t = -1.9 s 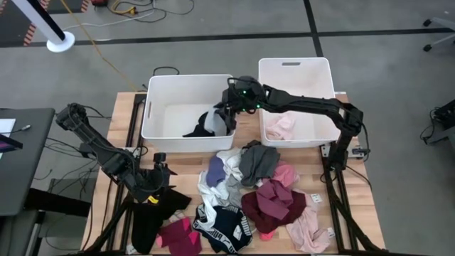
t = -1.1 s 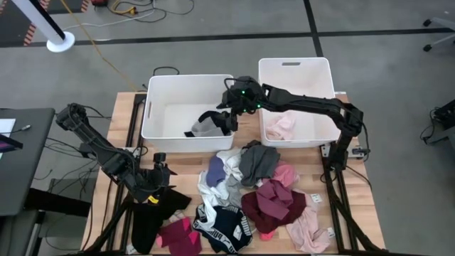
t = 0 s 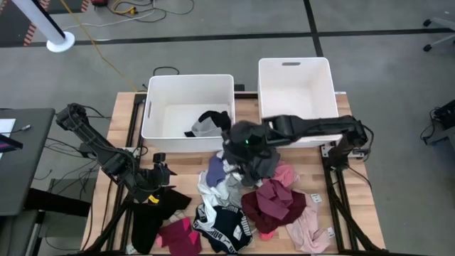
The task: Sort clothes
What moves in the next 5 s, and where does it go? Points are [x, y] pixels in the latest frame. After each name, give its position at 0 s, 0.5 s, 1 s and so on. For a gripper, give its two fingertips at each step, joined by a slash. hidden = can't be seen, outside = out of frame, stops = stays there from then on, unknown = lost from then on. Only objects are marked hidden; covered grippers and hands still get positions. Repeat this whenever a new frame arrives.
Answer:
white sock: [208, 207] [208, 207] [208, 207] [208, 207] [208, 207] [207, 201] [207, 192] [208, 189] [207, 188] [210, 178] [231, 154]
robot's left gripper: [177, 175]/[176, 186] [181, 180]/[180, 190] [201, 190]/[198, 199] [210, 195]/[206, 204] [211, 198]/[211, 198] [211, 191]/[211, 191] [206, 179]/[206, 179] [205, 177]/[205, 177] [207, 176]/[207, 176] [205, 161]/[205, 164] [197, 151]/[196, 163]
robot's right gripper: [227, 177]/[221, 165] [244, 207]/[235, 195] [253, 219]/[246, 207] [259, 225]/[253, 213] [258, 225]/[253, 213] [254, 221]/[249, 208] [234, 197]/[233, 185] [214, 183]/[215, 169] [206, 174]/[206, 166] [209, 165]/[209, 165] [230, 143]/[230, 143]

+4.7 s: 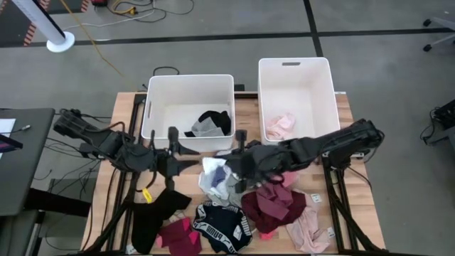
white sock: [213, 173] [243, 142] [273, 116] [295, 105] [296, 103] [283, 102] [278, 100] stops
robot's left gripper: [200, 153]/[199, 160] [197, 157]/[196, 168] [196, 169]/[194, 179] [196, 177]/[194, 188] [196, 177]/[193, 188] [195, 180]/[192, 191] [195, 180]/[192, 191] [194, 180]/[191, 190] [199, 188]/[196, 197] [206, 204]/[201, 213] [212, 219]/[206, 227]
robot's right gripper: [215, 158]/[215, 158] [244, 127]/[244, 127] [277, 99]/[278, 99] [300, 90]/[300, 90] [301, 91]/[301, 91] [290, 87]/[290, 87] [279, 87]/[279, 87] [275, 93]/[276, 92] [272, 95]/[279, 91] [274, 92]/[282, 86] [276, 96]/[283, 89]

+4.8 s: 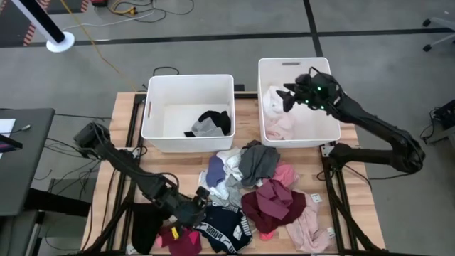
navy Puma underwear: [223, 228] [223, 228] [223, 228] [223, 228] [223, 228] [223, 228] [223, 228] [222, 228] [221, 226] [219, 224] [219, 212]
robot's left gripper: [210, 215]/[204, 223] [217, 222]/[209, 233] [217, 221]/[209, 232] [214, 214]/[207, 226] [209, 200]/[203, 212] [205, 198]/[200, 210] [206, 198]/[200, 210] [203, 200]/[197, 212] [200, 200]/[194, 213] [195, 192]/[191, 206] [191, 186]/[186, 201]
robot's right gripper: [275, 91]/[283, 85] [277, 103]/[283, 95] [275, 116]/[279, 106] [275, 160]/[272, 147] [262, 203]/[257, 188] [248, 224]/[242, 210] [233, 237]/[228, 224] [226, 239]/[222, 227] [222, 229]/[221, 227] [217, 227]/[217, 227] [218, 213]/[218, 213]

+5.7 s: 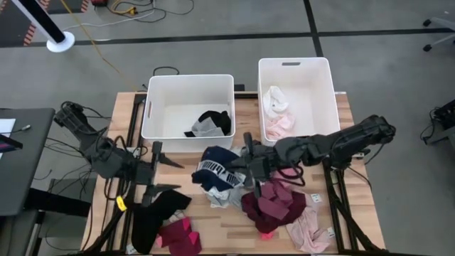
navy Puma underwear: [217, 169] [215, 159] [223, 156] [219, 160] [210, 148] [201, 127] [193, 107] [183, 101] [175, 107] [174, 115] [175, 120]
robot's left gripper: [186, 166]/[183, 184] [199, 152]/[197, 170] [218, 151]/[216, 168] [218, 157]/[218, 158] [207, 142]/[207, 143] [198, 118]/[198, 118] [192, 92]/[192, 92] [183, 85]/[184, 85] [178, 94]/[178, 95] [174, 105]/[174, 105] [175, 107]/[177, 113]
robot's right gripper: [222, 168]/[222, 168] [221, 155]/[221, 155] [221, 156]/[221, 156] [223, 159]/[223, 159] [227, 167]/[225, 159] [234, 179]/[231, 164] [247, 200]/[242, 185] [256, 214]/[251, 199] [259, 222]/[253, 207] [257, 221]/[251, 206] [254, 221]/[249, 206]

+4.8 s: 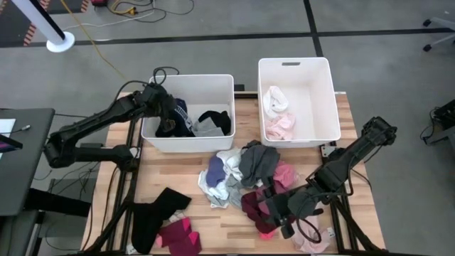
robot's left gripper: [174, 107]/[175, 110] [175, 106]/[177, 114] [175, 98]/[177, 106] [170, 110]/[170, 119] [165, 131]/[162, 141] [177, 148]/[173, 158] [187, 154]/[183, 164] [190, 164]/[186, 173] [182, 190]/[178, 198] [169, 207]/[166, 216] [175, 200]/[173, 208]
robot's right gripper: [256, 222]/[250, 206] [250, 219]/[246, 205] [244, 214]/[241, 201] [243, 215]/[239, 202] [231, 234]/[225, 222] [219, 241]/[213, 230] [208, 237]/[203, 225] [207, 236]/[202, 225] [220, 231]/[216, 221] [228, 228]/[223, 217] [228, 229]/[223, 218]

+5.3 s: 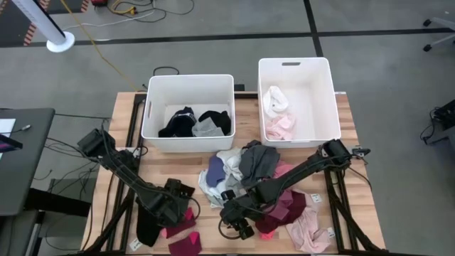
black sock: [160, 214] [169, 210] [191, 200] [191, 203] [196, 189] [200, 191] [200, 190] [203, 178] [206, 160] [207, 139] [208, 118]
maroon sock with pink toe: [178, 223] [182, 226] [190, 225] stops
beige striped sock: hidden [190, 209] [201, 208] stops
robot's left gripper: [175, 201]/[175, 202] [183, 201]/[183, 201] [194, 204]/[194, 204] [196, 198]/[195, 198] [203, 200]/[203, 200] [208, 207]/[208, 207] [207, 205]/[206, 208] [186, 185]/[183, 197] [179, 186]/[177, 197] [183, 195]/[180, 206] [184, 198]/[181, 209]
robot's right gripper: [228, 229]/[223, 218] [220, 227]/[215, 216] [202, 208]/[200, 196] [200, 214]/[197, 199] [193, 206]/[191, 188] [189, 191]/[190, 178] [191, 189]/[191, 188] [194, 181]/[194, 181] [204, 137]/[204, 137] [208, 100]/[208, 100] [203, 104]/[203, 104]

